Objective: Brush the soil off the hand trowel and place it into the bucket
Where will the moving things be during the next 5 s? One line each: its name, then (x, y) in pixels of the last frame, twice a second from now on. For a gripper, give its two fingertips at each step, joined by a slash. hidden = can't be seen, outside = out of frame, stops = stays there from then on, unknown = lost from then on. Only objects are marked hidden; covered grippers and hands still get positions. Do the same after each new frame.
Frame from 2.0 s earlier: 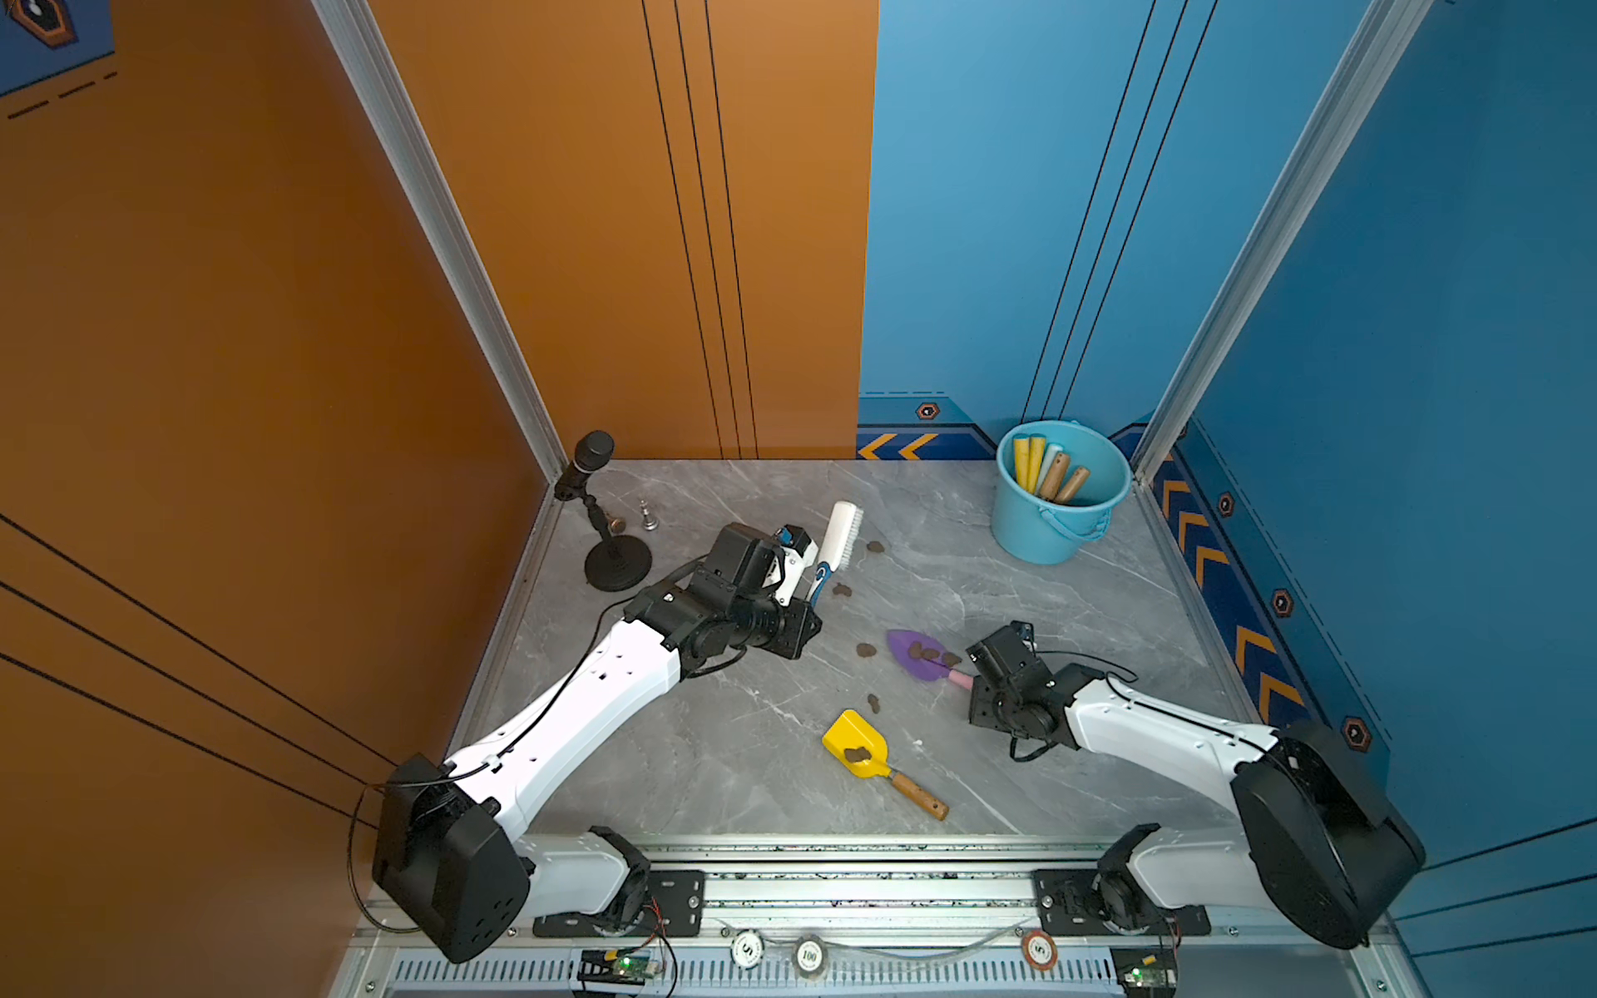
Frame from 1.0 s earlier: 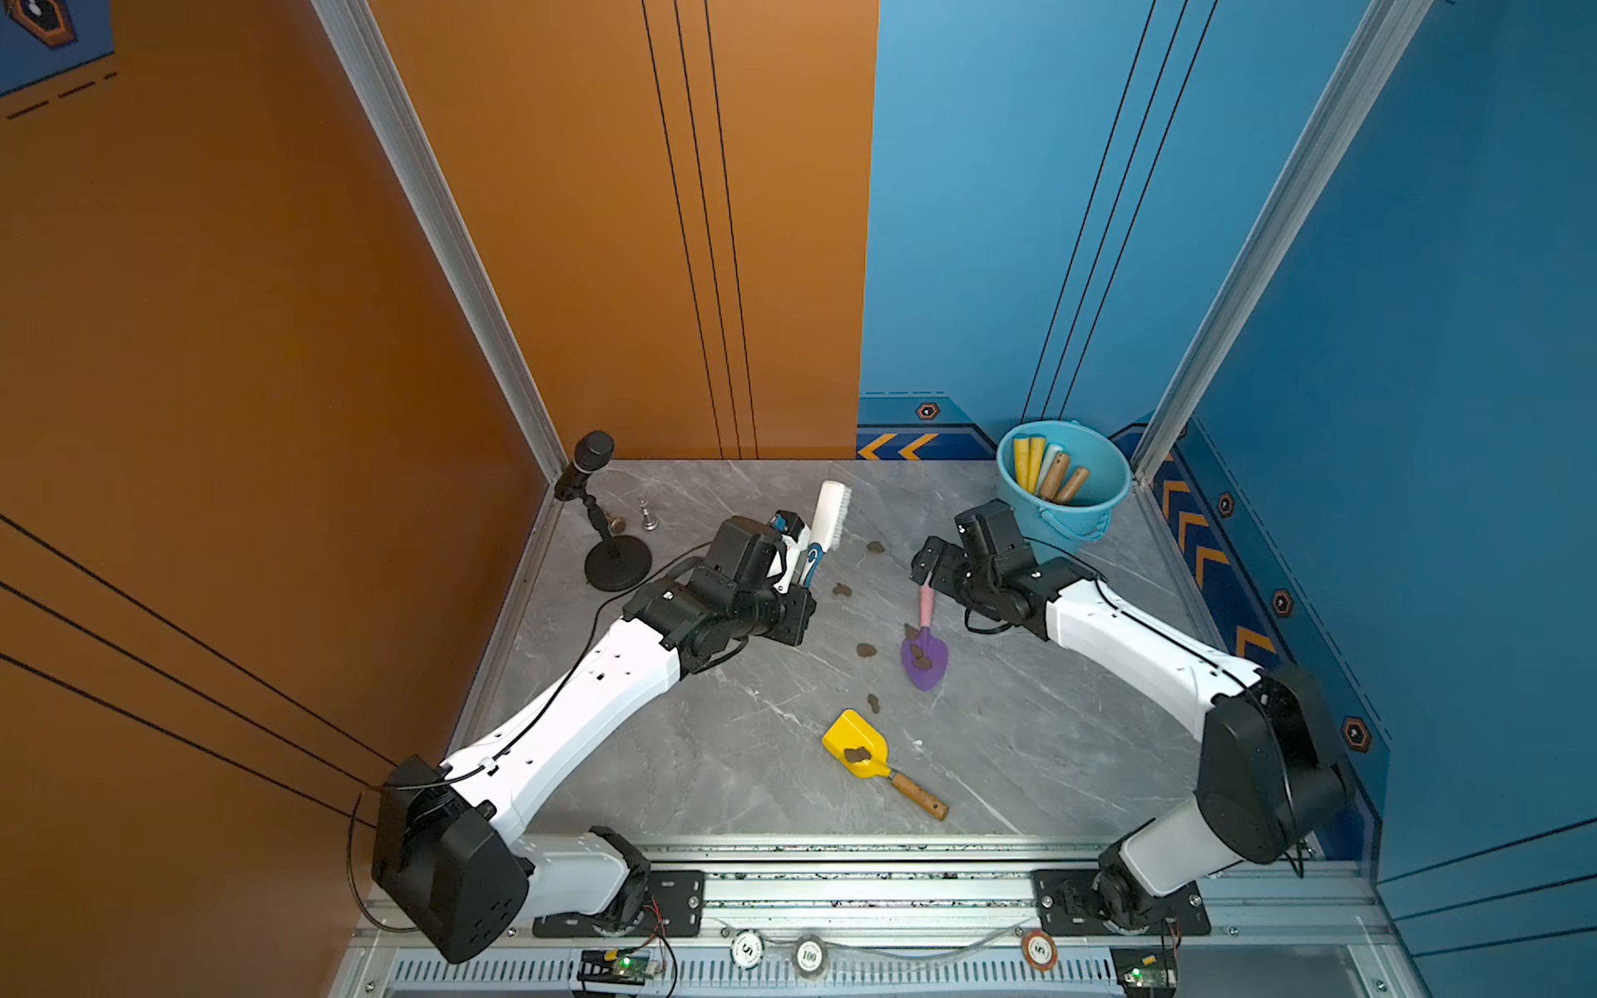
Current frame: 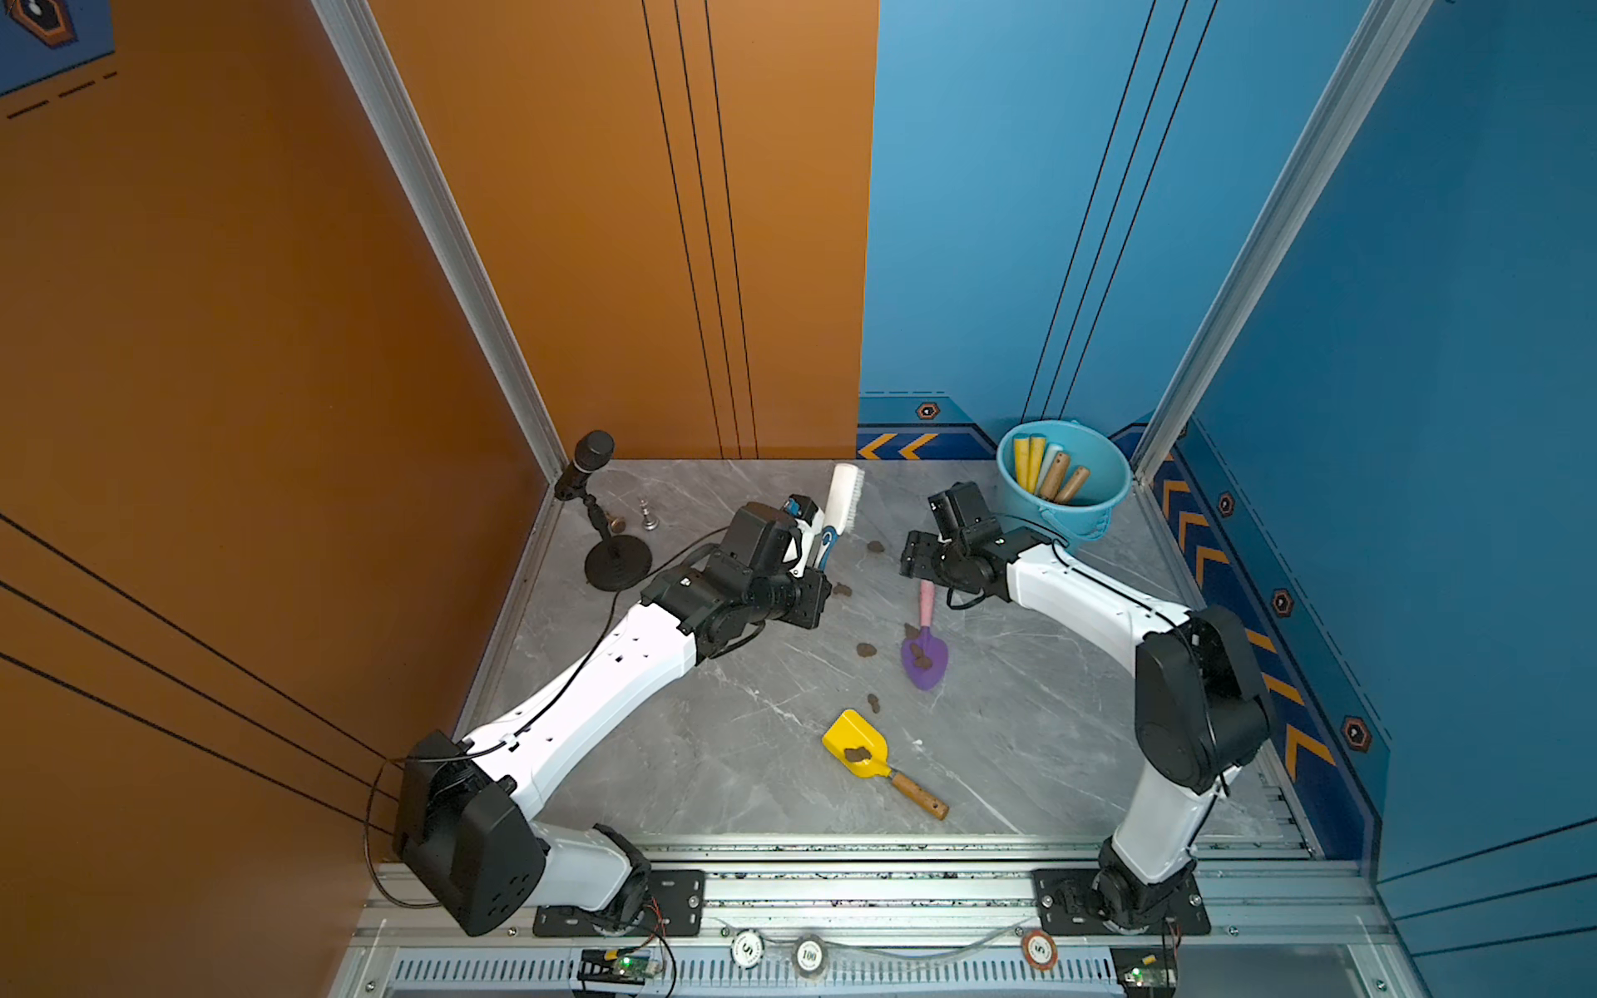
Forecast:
purple trowel with pink handle: (926, 641) (926, 641) (926, 641) (925, 632) (922, 589) (926, 594) (928, 594) (923, 581) (926, 579) (928, 556) (910, 519)
white brush with blue handle: (836, 519) (835, 519) (833, 524) (839, 555) (878, 614) (896, 630) (901, 621) (896, 641) (901, 604) (899, 641) (826, 571)
round brown soil clump: (921, 659) (921, 659) (921, 658) (920, 649) (917, 610) (946, 665) (983, 746) stops
robot's left gripper: (817, 587)/(830, 590) (816, 587)/(829, 591) (815, 589)/(828, 592) (806, 617)/(819, 623) (828, 665)/(839, 674) (836, 679)/(844, 690) (837, 662)/(846, 672) (836, 678)/(843, 689) (838, 635)/(847, 646) (836, 676)/(844, 687) (799, 619)/(810, 620)
robot's right gripper: (904, 558)/(947, 569) (905, 578)/(939, 584) (915, 589)/(935, 592) (917, 572)/(931, 573) (911, 516)/(926, 518) (918, 523)/(933, 523) (919, 522)/(934, 522) (918, 520)/(933, 520) (917, 511)/(932, 511) (932, 489)/(947, 491) (911, 472)/(924, 468)

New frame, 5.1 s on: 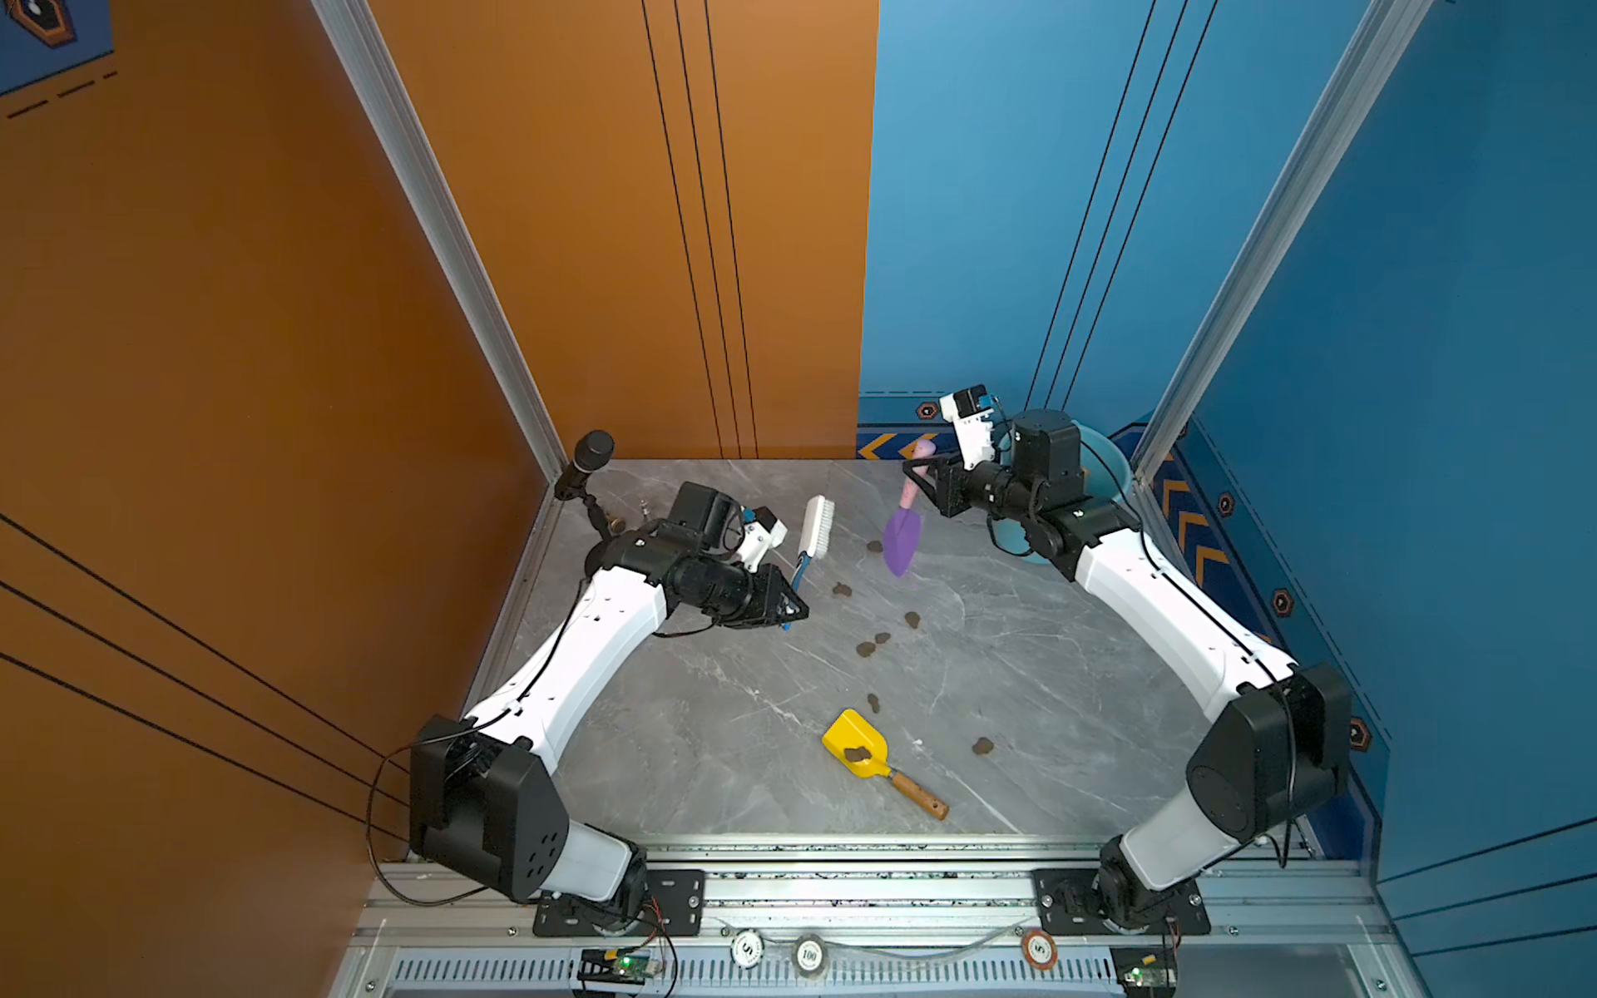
purple trowel with pink handle: (906, 511) (898, 486) (908, 464) (942, 457) (990, 458) (1039, 459) (1055, 465) (1049, 475) stops
white brush with blue handle: (808, 551) (845, 551) (848, 527) (839, 507) (840, 513) (841, 519) (834, 526) (823, 532) (815, 540) (818, 551) (823, 560)
robot's left gripper: (798, 616)/(808, 614) (826, 609)/(832, 604) (849, 630)/(855, 625) (868, 586)/(873, 581) (889, 629)/(896, 625) (836, 585)/(845, 580) (842, 587)/(851, 583) (836, 582)/(845, 578) (811, 607)/(820, 603) (823, 618)/(832, 614) (820, 622)/(830, 619)
robot's right gripper: (905, 466)/(916, 462) (886, 444)/(893, 437) (903, 403)/(909, 396) (900, 391)/(906, 384) (952, 342)/(964, 338) (1062, 356)/(1078, 357) (1047, 435)/(1066, 438) (1004, 427)/(1043, 429) (896, 680)/(951, 663) (914, 786)/(977, 772) (929, 809)/(995, 792)

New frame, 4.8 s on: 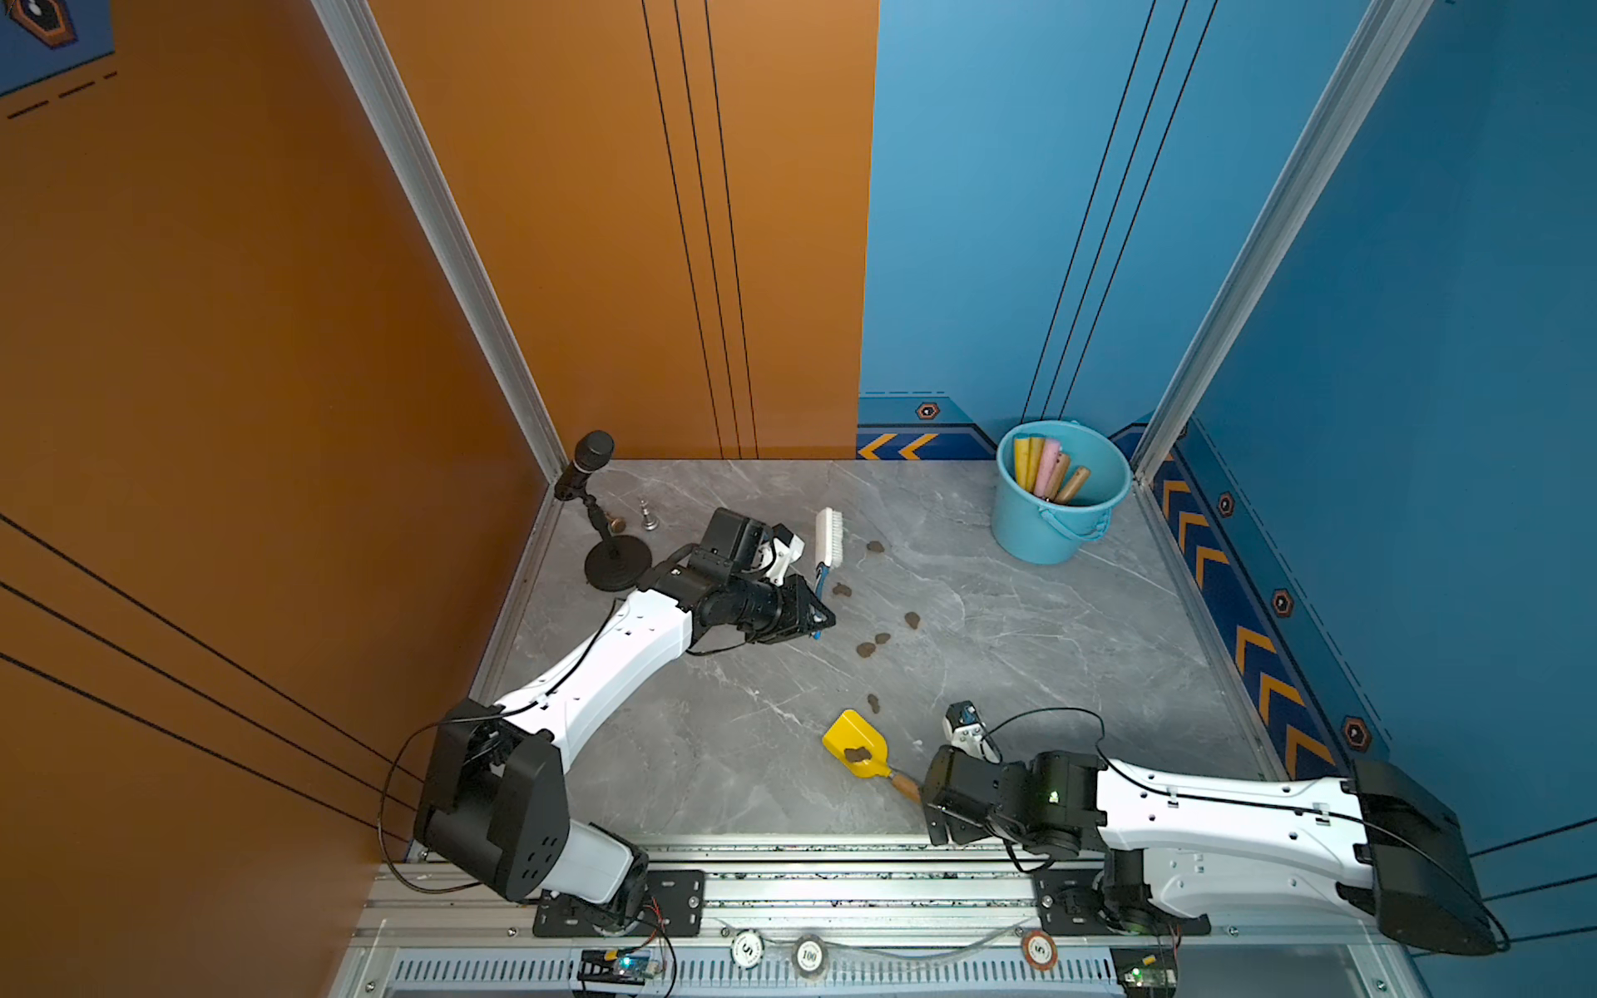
yellow trowel with wooden handle: (881, 761) (881, 761) (884, 758) (881, 753) (878, 746) (878, 746) (878, 746) (878, 746) (878, 746) (885, 746) (883, 678)
white brush with blue handle: (826, 561) (818, 556) (814, 556) (803, 556) (785, 543) (765, 519) (763, 517) (792, 543) (779, 557) (774, 559) (805, 582)
oblong brown soil clump: (856, 753) (856, 753) (862, 762) (873, 768) (886, 766) (886, 766) (886, 766) (886, 766) (886, 766) (892, 768) (889, 699)
robot's left gripper: (824, 624)/(834, 621) (818, 618)/(828, 615) (816, 619)/(826, 616) (807, 622)/(817, 619) (789, 613)/(800, 609) (778, 572)/(788, 568) (764, 570)/(775, 566) (793, 608)/(805, 607) (772, 625)/(784, 625) stops
robot's right gripper: (926, 808)/(991, 791) (930, 818)/(996, 798) (938, 797)/(1004, 784) (927, 740)/(992, 738) (896, 664)/(958, 666) (872, 536)/(930, 557) (891, 566)/(942, 588) (871, 670)/(906, 671) (873, 681)/(900, 682) (876, 682)/(893, 683) (884, 672)/(896, 673)

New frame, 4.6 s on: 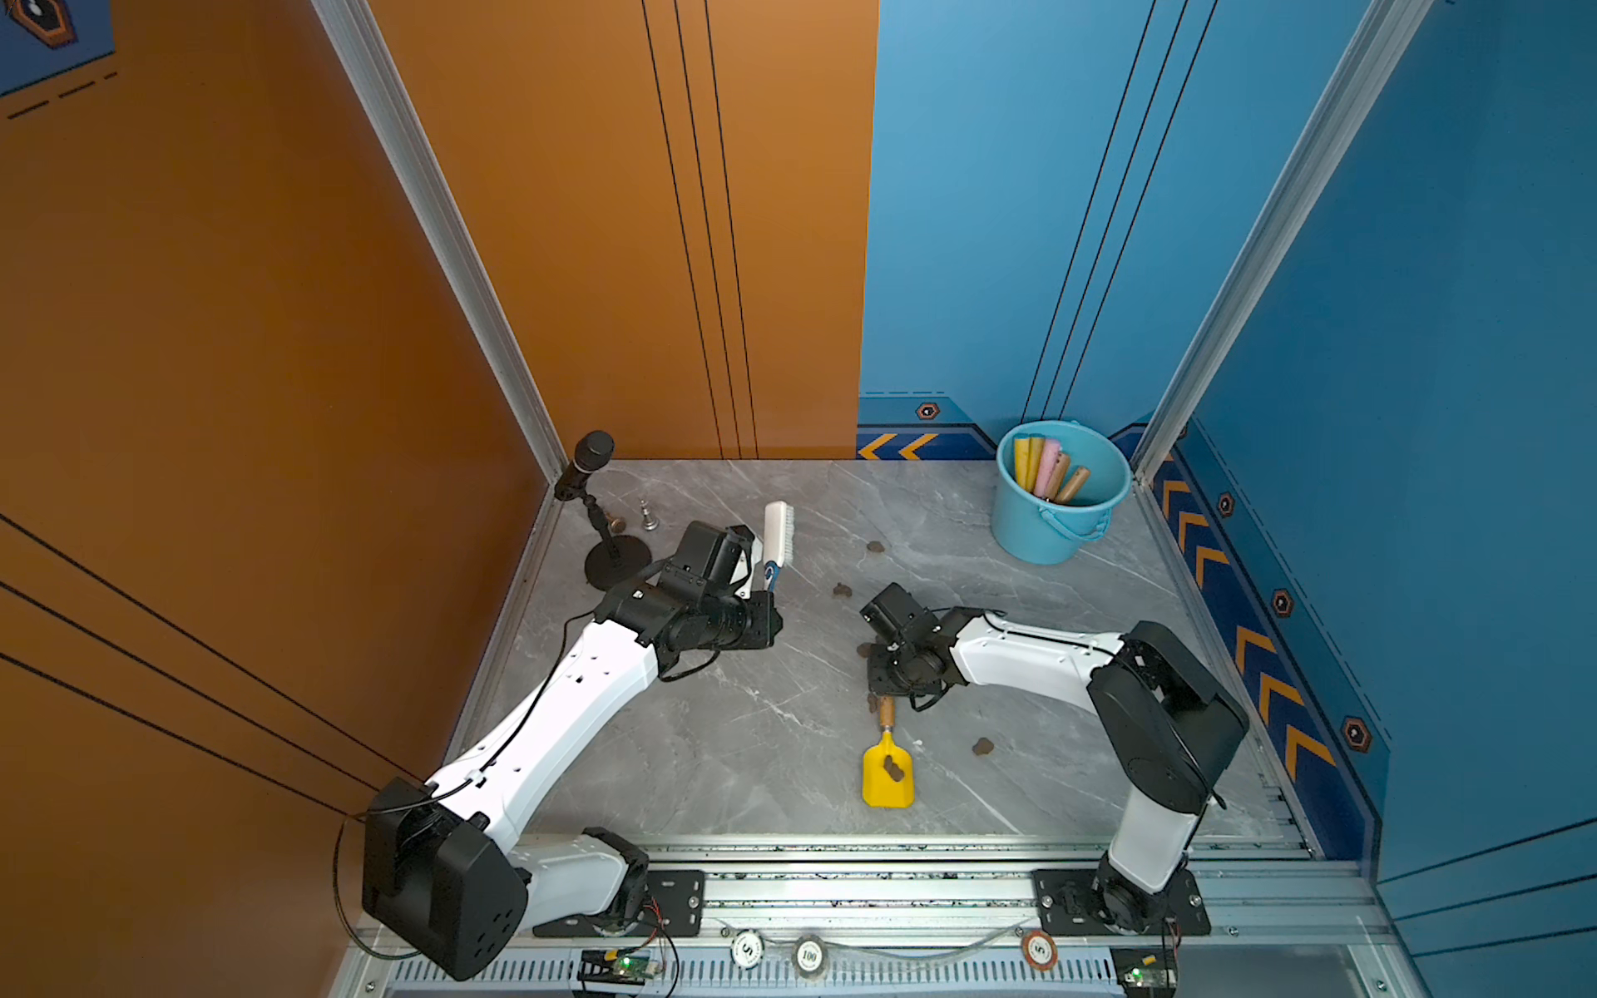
yellow trowel with wooden handle: (886, 746) (882, 668) (879, 589) (886, 571) (896, 566) (891, 561) (891, 554) (894, 547) (897, 539) (892, 521) (882, 495)
white brush with blue handle: (774, 559) (810, 586) (846, 613) (866, 589) (871, 626) (861, 596) (863, 641) (863, 614) (863, 587) (851, 565) (832, 546)
oblong brown soil clump: (893, 768) (889, 688) (884, 607) (891, 586) hidden hidden hidden hidden (841, 666) stops
robot's left gripper: (767, 625)/(780, 624) (766, 625)/(779, 625) (807, 672)/(819, 679) (817, 634)/(828, 642) (811, 665)/(821, 676) (802, 632)/(812, 642) (802, 678)/(811, 689) (814, 628)/(822, 638) (819, 628)/(827, 638) (802, 654)/(809, 665) (785, 601)/(796, 602)
robot's right gripper: (877, 681)/(893, 682) (888, 662)/(901, 663) (885, 509)/(897, 512) (884, 499)/(896, 500) (894, 495)/(907, 495) (891, 488)/(904, 489) (893, 485)/(906, 485) (892, 481)/(906, 482) (902, 469)/(915, 470) (904, 460)/(916, 462) (897, 432)/(908, 431)

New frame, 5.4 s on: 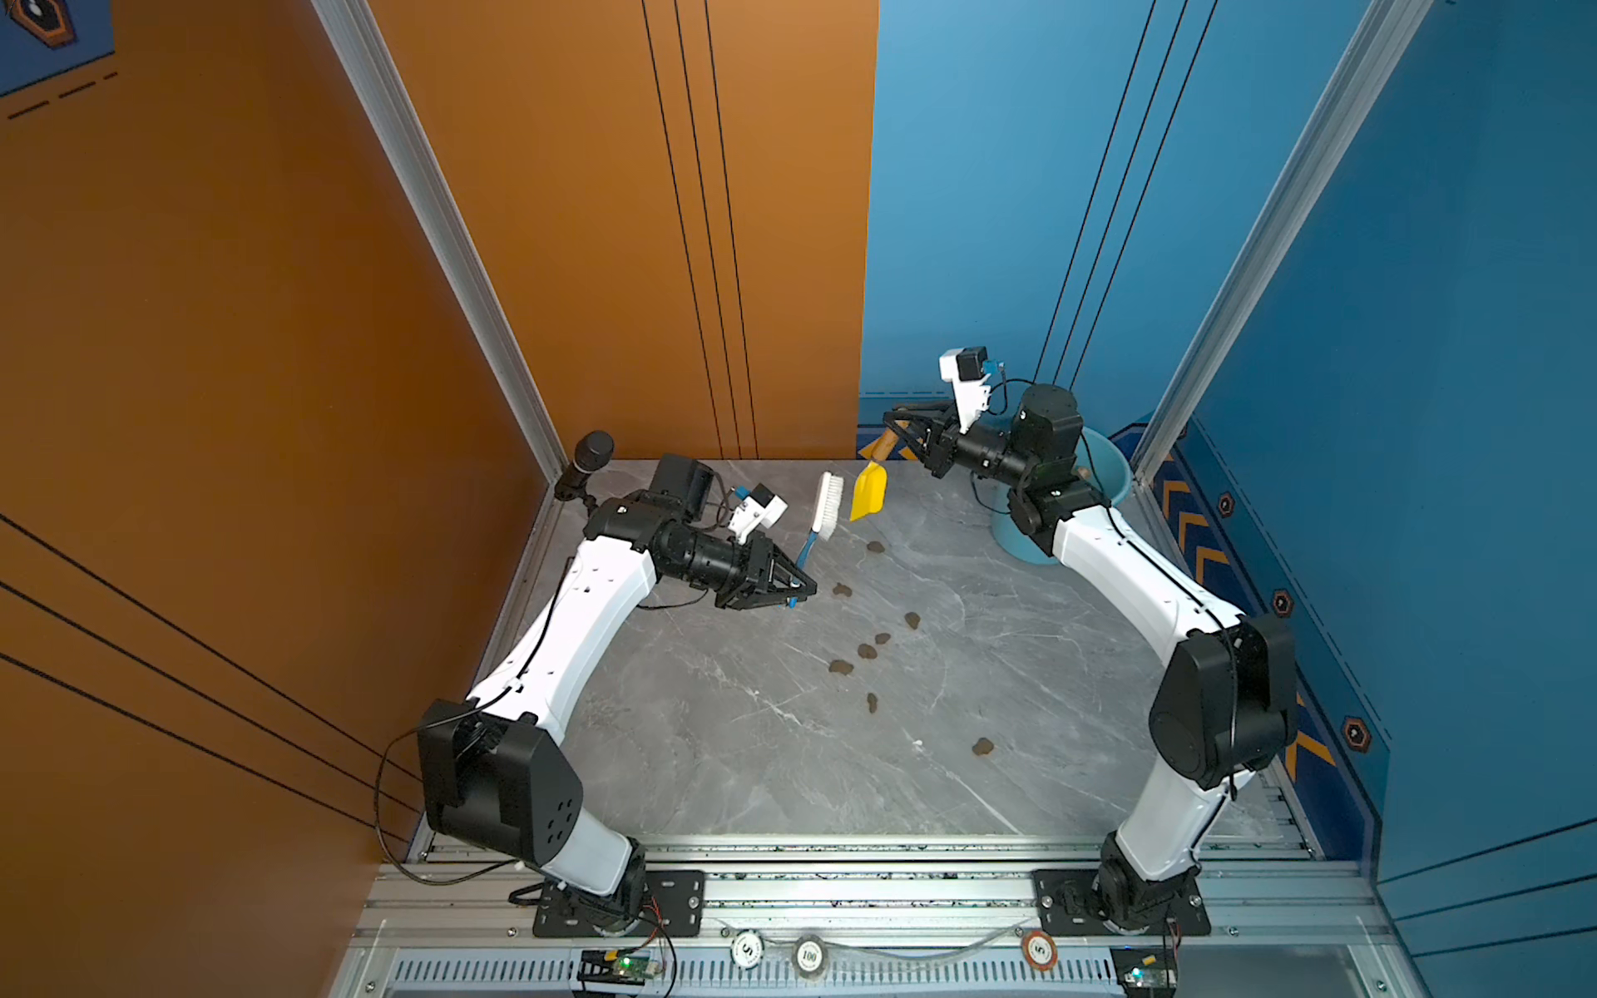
yellow trowel with wooden handle: (873, 474) (892, 463) (903, 450) (903, 435) (899, 428) (896, 420) (892, 415) (884, 418) (892, 415) (986, 417) (1043, 443)
white brush with blue handle: (816, 531) (839, 528) (846, 511) (834, 486) (851, 509) (868, 533) (879, 549) (868, 538) (835, 571) stops
robot's left gripper: (806, 593)/(814, 588) (822, 580)/(827, 574) (857, 614)/(861, 608) (825, 545)/(830, 540) (849, 625)/(854, 619) (844, 565)/(848, 562) (854, 603)/(859, 599) (839, 561)/(842, 556) (833, 642)/(841, 637) (803, 640)/(815, 639) (836, 621)/(848, 621)
robot's right gripper: (886, 416)/(893, 410) (887, 423)/(890, 413) (920, 379)/(923, 366) (907, 379)/(909, 366) (903, 366)/(904, 351) (898, 369)/(900, 355) (898, 351)/(899, 336) (881, 352)/(881, 338) (884, 347)/(886, 336) (965, 339)/(978, 336) (1099, 378)/(1113, 379)

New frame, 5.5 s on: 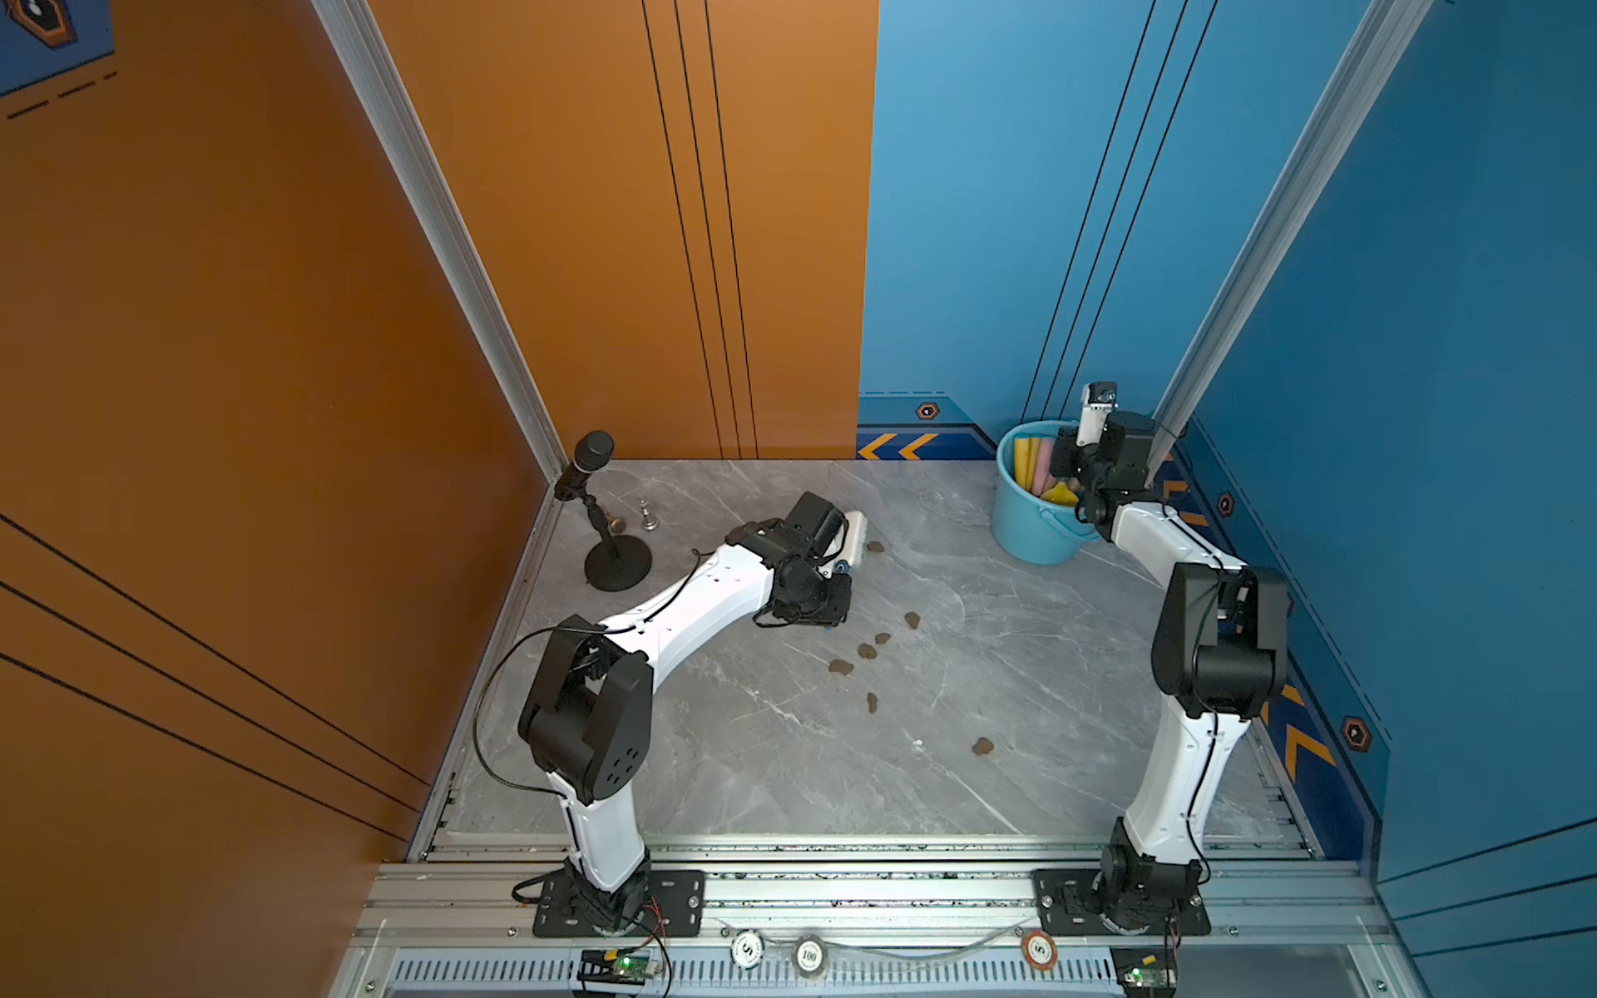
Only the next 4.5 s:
white brush with blue handle: (846, 559) (821, 569) (791, 660) (782, 692) stops
robot's left gripper: (830, 615)/(842, 616) (803, 629)/(815, 630) (766, 716)/(779, 719) (761, 748)/(785, 754) (764, 710)/(818, 719) (720, 618)/(782, 622) (587, 613)/(649, 600) (616, 598)/(678, 592) stops
robot's right gripper: (1062, 430)/(1076, 430) (1058, 427)/(1088, 429) (975, 448)/(1042, 440) (976, 486)/(1047, 480) (1014, 497)/(1090, 504) (1077, 533)/(1151, 554) (1084, 613)/(1152, 635) (1091, 615)/(1157, 640) (1072, 591)/(1135, 612) (1052, 600)/(1115, 614)

